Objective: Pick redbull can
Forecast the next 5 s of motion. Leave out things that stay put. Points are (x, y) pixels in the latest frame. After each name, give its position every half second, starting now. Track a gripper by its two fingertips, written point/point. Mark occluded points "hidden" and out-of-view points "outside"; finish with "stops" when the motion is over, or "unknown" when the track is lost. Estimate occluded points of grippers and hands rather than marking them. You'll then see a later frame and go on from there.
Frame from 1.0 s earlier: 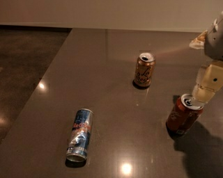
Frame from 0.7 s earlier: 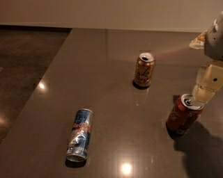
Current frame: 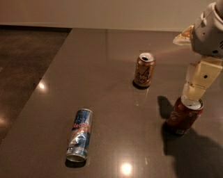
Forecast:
blue and silver Red Bull can: (80, 135) (80, 135) (80, 135) (80, 135) (80, 135) (80, 135) (79, 135) (78, 133) (82, 129) (83, 118) (83, 103)
robot gripper: (174, 42)/(186, 105) (144, 47)/(167, 110) (117, 61)/(149, 121) (95, 78)/(134, 133) (79, 91)/(124, 141) (63, 105)/(114, 150) (60, 118)/(97, 149) (66, 126)/(84, 144) (72, 124)/(86, 137) (74, 111)/(91, 126) (74, 96)/(93, 111)

